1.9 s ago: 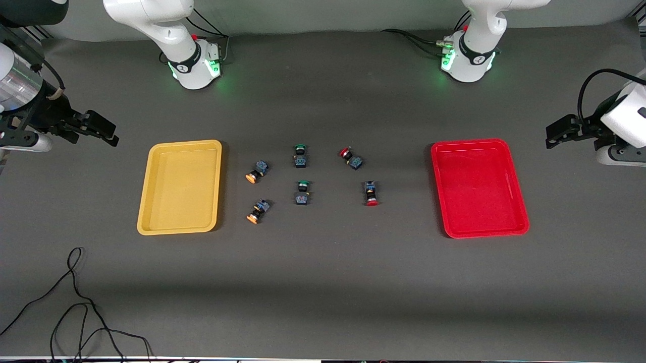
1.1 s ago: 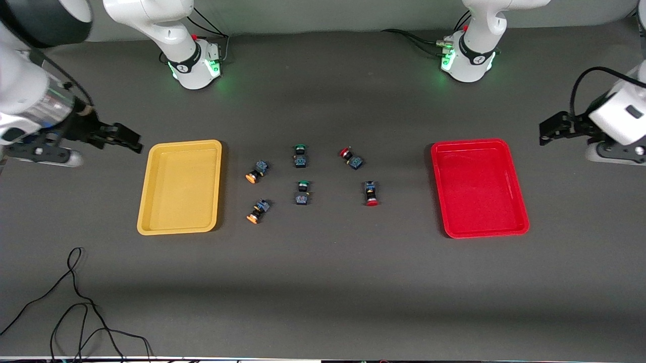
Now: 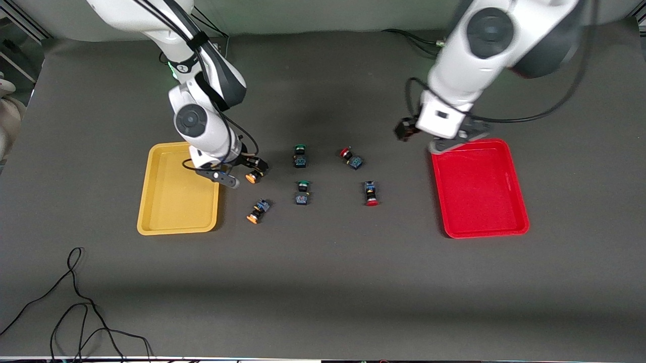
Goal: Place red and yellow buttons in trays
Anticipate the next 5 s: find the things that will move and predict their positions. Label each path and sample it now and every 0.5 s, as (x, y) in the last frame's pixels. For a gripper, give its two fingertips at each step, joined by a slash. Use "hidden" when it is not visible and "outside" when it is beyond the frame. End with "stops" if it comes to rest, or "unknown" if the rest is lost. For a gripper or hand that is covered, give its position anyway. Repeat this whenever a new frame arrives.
yellow push button: (256, 172) (256, 172) (256, 172) (255, 174) (239, 174) (212, 171) (184, 169) hidden hidden hidden (179, 170)
red push button: (351, 158) (351, 158) (351, 158) (351, 158) (356, 158) (366, 159) (375, 159) (395, 164) (423, 173) (451, 182) (457, 184)
robot's left gripper: (406, 139)/(437, 126) (366, 138)/(391, 119) (349, 153)/(371, 137) (349, 167)/(369, 152) (348, 172)/(366, 157) (353, 170)/(361, 164) (362, 174)/(371, 167) (431, 174)/(443, 172) (453, 184)/(465, 183) (452, 192)/(466, 192) (461, 195)/(491, 193)
robot's right gripper: (236, 160)/(261, 169) (245, 165)/(267, 174) (248, 167)/(269, 176) (252, 172)/(261, 176) (239, 169)/(249, 174) (182, 169)/(192, 174) (176, 167)/(185, 170) (171, 167)/(184, 173) (172, 175)/(193, 184) (228, 178)/(249, 191) (245, 200)/(264, 213)

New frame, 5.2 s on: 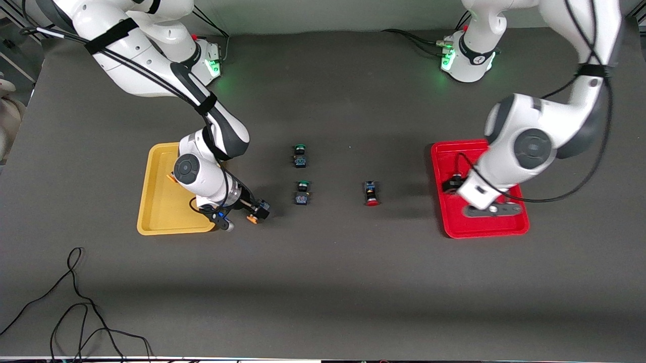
yellow push button: (258, 212) (258, 212) (220, 205) (201, 205) (191, 206) stops
red push button: (370, 194) (370, 194) hidden hidden hidden hidden (492, 192) stops
robot's left gripper: (449, 191)/(480, 189) (372, 179)/(401, 177) (357, 188)/(383, 186) (364, 192)/(373, 191) (406, 195)/(416, 193) (489, 189)/(499, 189) (486, 188)/(502, 188) (519, 178)/(553, 178) (559, 149)/(600, 150) (541, 142)/(583, 146) (538, 141)/(580, 144)
robot's right gripper: (248, 202)/(266, 215) (255, 206)/(265, 214) (219, 204)/(226, 209) (183, 202)/(191, 205) (181, 203)/(198, 211) (159, 196)/(183, 206) (114, 171)/(145, 174) (84, 157)/(119, 155) (76, 147)/(112, 145) (66, 144)/(103, 142) (64, 142)/(101, 139)

